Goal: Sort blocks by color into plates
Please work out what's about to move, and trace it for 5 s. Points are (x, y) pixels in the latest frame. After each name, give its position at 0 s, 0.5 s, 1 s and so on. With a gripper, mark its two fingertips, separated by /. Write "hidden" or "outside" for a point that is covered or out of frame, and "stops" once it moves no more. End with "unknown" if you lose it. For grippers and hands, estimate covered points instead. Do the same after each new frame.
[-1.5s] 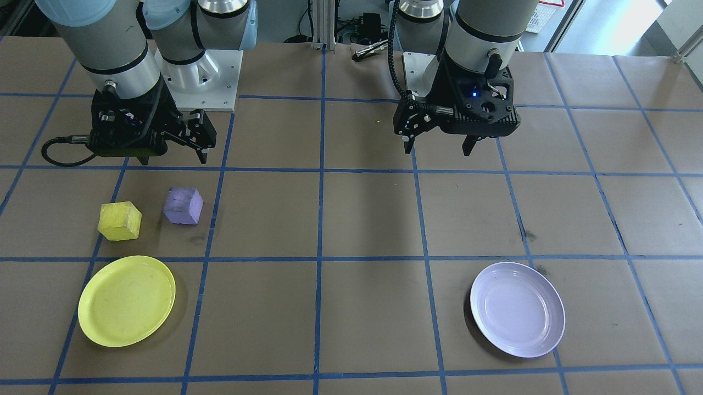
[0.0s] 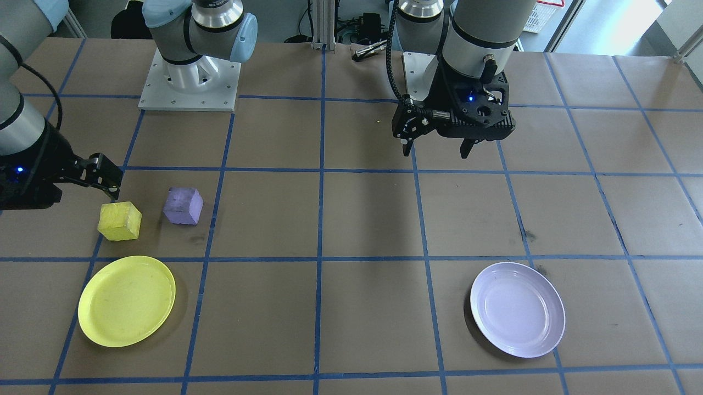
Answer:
yellow block: (120, 221) (120, 221) (120, 221) (120, 220) (120, 219) (121, 219) (119, 234) (116, 258) (113, 283) (122, 285) (131, 286)
left gripper: (53, 201)/(115, 199) (80, 210)/(120, 204) (107, 219)/(125, 208) (121, 223)/(129, 211) (126, 224)/(132, 212) (130, 225)/(135, 214) (130, 238)/(135, 227) (128, 260)/(134, 247) (125, 281)/(133, 268) (134, 263)/(142, 251) (143, 243)/(151, 233)

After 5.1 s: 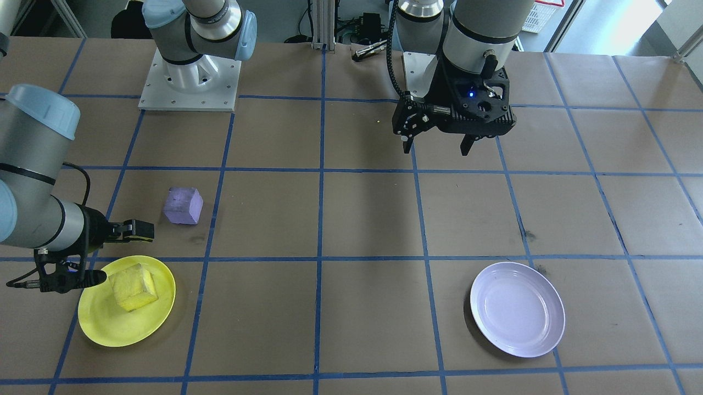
purple block: (183, 205) (183, 205) (183, 205) (189, 203) (196, 200) (203, 197) (282, 207) (356, 217) (365, 224) (369, 227) (369, 227)
left gripper: (145, 238)/(154, 228) (168, 223)/(176, 214) (191, 208)/(198, 199) (202, 205)/(208, 196) (210, 205)/(216, 196) (218, 204)/(223, 195) (293, 214)/(303, 204) (364, 223)/(378, 214) (369, 227)/(388, 220) (349, 225)/(370, 221) (301, 216)/(321, 217)
right gripper: (406, 153)/(465, 155) (407, 152)/(465, 154) (407, 152)/(466, 154) (408, 151)/(466, 153) (408, 150)/(466, 152) (409, 149)/(467, 151) (411, 146)/(470, 149) (415, 142)/(475, 147) (422, 141)/(482, 145) (424, 145)/(484, 149) (423, 155)/(482, 159)

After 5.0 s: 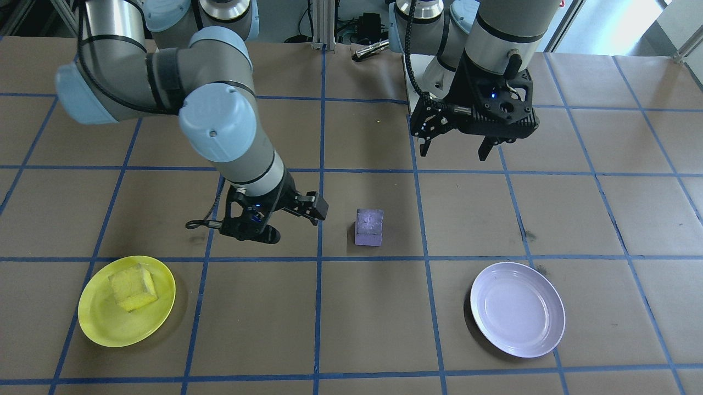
purple block: (369, 227) (369, 227) (369, 227) (369, 227) (369, 227) (369, 227) (369, 228) (369, 230) (378, 232) (421, 237) (459, 253)
left gripper: (301, 216)/(321, 217) (197, 196)/(236, 197) (119, 178)/(175, 178) (103, 167)/(169, 165) stops
right gripper: (423, 155)/(482, 159) (384, 189)/(437, 193) (355, 214)/(401, 218) (348, 217)/(392, 221) (349, 221)/(389, 224) (350, 224)/(387, 227) (351, 226)/(385, 229) (352, 227)/(384, 231) (361, 229)/(390, 234) (406, 232)/(426, 243) (444, 246)/(457, 259)

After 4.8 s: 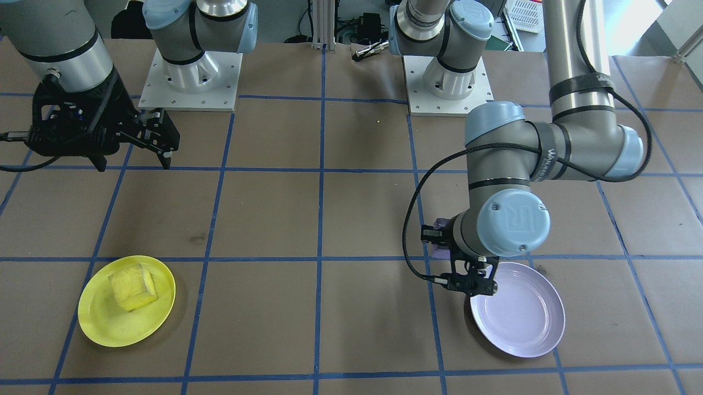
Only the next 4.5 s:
purple block: (444, 240) (474, 266) (504, 292) (524, 311) (520, 315) stops
right gripper: (428, 234)/(445, 247) (460, 258)/(470, 272) (491, 283)/(495, 297) (511, 300)/(510, 313) (505, 300)/(503, 312) (497, 278)/(508, 288) (489, 242)/(522, 248) (481, 207)/(536, 209) (473, 184)/(529, 182) (467, 167)/(522, 161)

